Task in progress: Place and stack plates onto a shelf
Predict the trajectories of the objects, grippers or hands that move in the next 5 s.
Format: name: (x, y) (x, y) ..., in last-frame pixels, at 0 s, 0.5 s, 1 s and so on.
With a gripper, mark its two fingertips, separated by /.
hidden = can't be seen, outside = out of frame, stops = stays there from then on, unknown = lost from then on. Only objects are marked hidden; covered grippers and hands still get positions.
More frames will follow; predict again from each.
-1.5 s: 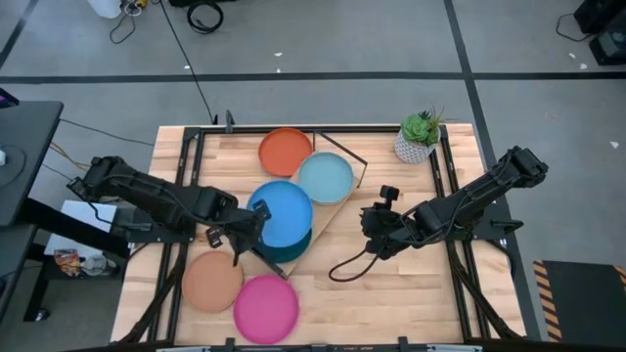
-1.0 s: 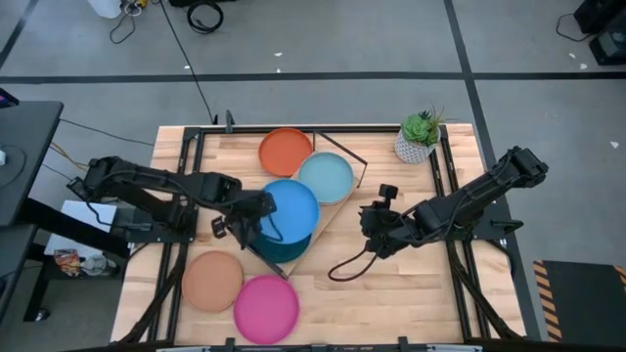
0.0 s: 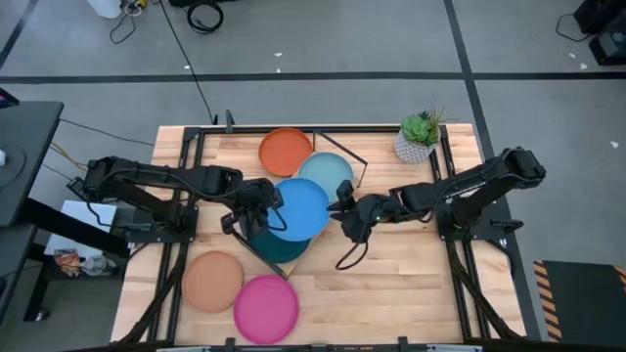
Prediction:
blue plate: (296, 209) (297, 208) (298, 207) (301, 206) (305, 204) (304, 204) (293, 217) (286, 224) (280, 231) stops
robot's left gripper: (269, 222)/(268, 223) (270, 222)/(269, 223) (269, 222)/(269, 223) (273, 222)/(272, 223) (279, 221)/(278, 221) (279, 202)/(272, 213) (266, 171)/(267, 185) (259, 165)/(261, 177) (256, 175)/(257, 187) (255, 189)/(254, 202) (255, 187)/(256, 198)
robot's right gripper: (330, 216)/(327, 209) (330, 214)/(327, 209) (332, 205)/(329, 199) (329, 213)/(325, 209) (329, 216)/(328, 215) (329, 215)/(328, 214) (318, 231)/(317, 230) (305, 237)/(303, 236) (311, 236)/(306, 232) (315, 208)/(313, 202) (322, 195)/(321, 190)

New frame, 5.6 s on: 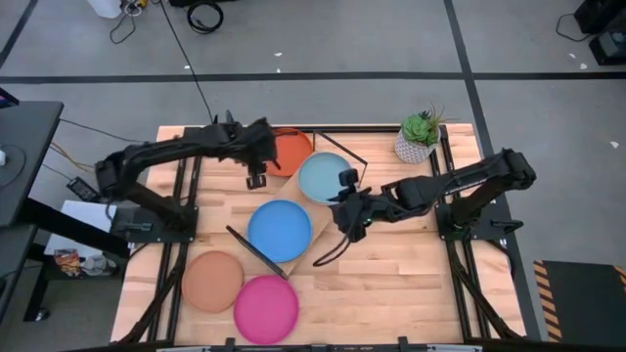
orange plate: (286, 152) (286, 152) (285, 152) (283, 148) (268, 144) (276, 179) (282, 194) (280, 209) (277, 219) (278, 224) (279, 227)
robot's left gripper: (265, 160)/(267, 167) (265, 164)/(264, 170) (265, 163)/(262, 169) (264, 165)/(264, 166) (249, 166)/(248, 166) (249, 195)/(249, 195) (252, 195)/(252, 195) (252, 198)/(252, 198) (252, 211)/(250, 211) (255, 222)/(246, 221) (270, 209)/(265, 216)
robot's right gripper: (329, 205)/(328, 199) (339, 203)/(338, 198) (343, 200)/(343, 194) (342, 199)/(342, 194) (342, 194)/(342, 189) (340, 196)/(339, 190) (336, 212)/(334, 205) (333, 209)/(331, 202) (332, 190)/(331, 182) (328, 188)/(328, 180) (328, 193)/(327, 185)

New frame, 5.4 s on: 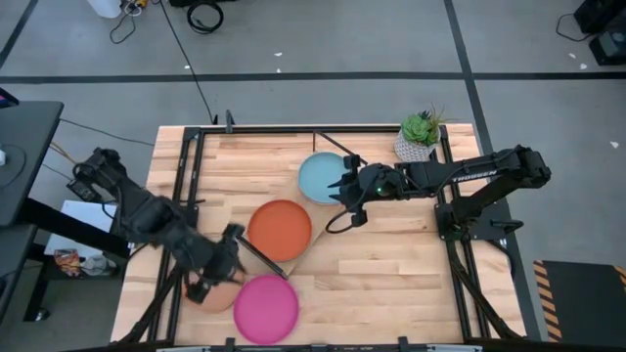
pink plate: (266, 309) (266, 309) (266, 309) (268, 310) (266, 306) (282, 302) (303, 249) (293, 221) (287, 226) (284, 222) (282, 227)
peach plate: (212, 282) (212, 282) (212, 282) (212, 282) (213, 270) stops
robot's left gripper: (245, 274)/(240, 283) (214, 313)/(213, 322) (236, 327)/(233, 335) (244, 326)/(240, 333) (244, 332)/(243, 333) (250, 329)/(250, 329) (279, 278)/(279, 278) (266, 236)/(266, 236) (257, 228)/(257, 229) (259, 225)/(253, 228) (267, 220)/(261, 229)
robot's right gripper: (329, 195)/(328, 187) (328, 195)/(327, 187) (326, 194)/(325, 186) (325, 193)/(325, 186) (326, 194)/(325, 186) (330, 193)/(329, 185) (349, 194)/(349, 186) (350, 196)/(350, 187) (351, 185)/(352, 177) stops

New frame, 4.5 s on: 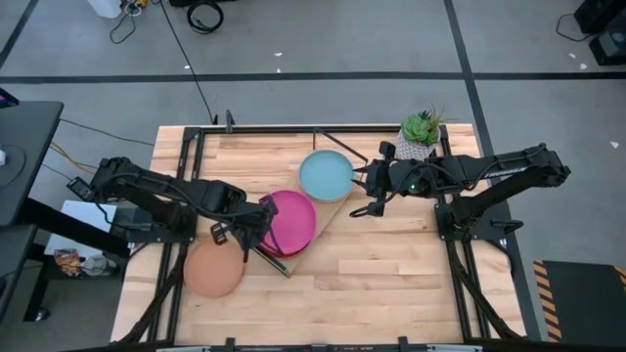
peach plate: (213, 267) (213, 267) (213, 267) (213, 267) (214, 268) (218, 268) (249, 290) (273, 200) (304, 171) (318, 173) (323, 174)
robot's left gripper: (259, 225)/(253, 228) (267, 220)/(261, 229) (241, 283)/(237, 292) (222, 293)/(222, 302) (226, 289)/(227, 297) (225, 294)/(226, 297) (229, 333)/(229, 334) (266, 239)/(266, 240) (288, 193)/(288, 194) (292, 188)/(291, 189) (304, 184)/(303, 185)
robot's right gripper: (351, 180)/(353, 172) (350, 181)/(351, 173) (349, 186)/(350, 178) (346, 187)/(347, 179) (344, 188)/(345, 180) (344, 188)/(344, 180) (343, 188)/(343, 180) (344, 189)/(345, 181) (355, 195)/(356, 187) (361, 192)/(363, 184) (362, 191)/(363, 183)

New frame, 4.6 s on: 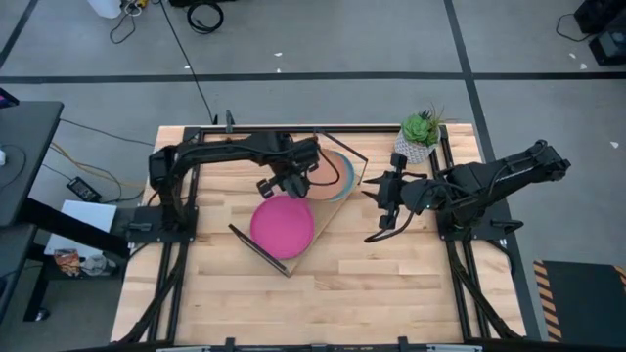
robot's left gripper: (295, 186)/(294, 186) (307, 183)/(305, 185) (306, 184)/(301, 191) (287, 192)/(287, 192) (271, 184)/(271, 184) (249, 181)/(249, 181) (245, 188)/(245, 189) (242, 189)/(243, 189) (240, 191)/(240, 191) (242, 201)/(242, 202) (242, 201)/(242, 202)
robot's right gripper: (362, 191)/(363, 183) (362, 191)/(364, 183) (363, 192)/(365, 184) (365, 201)/(367, 193) (372, 203)/(373, 195) (380, 198)/(382, 191) (393, 186)/(395, 180) (398, 186)/(400, 179) (394, 190)/(396, 184) stops

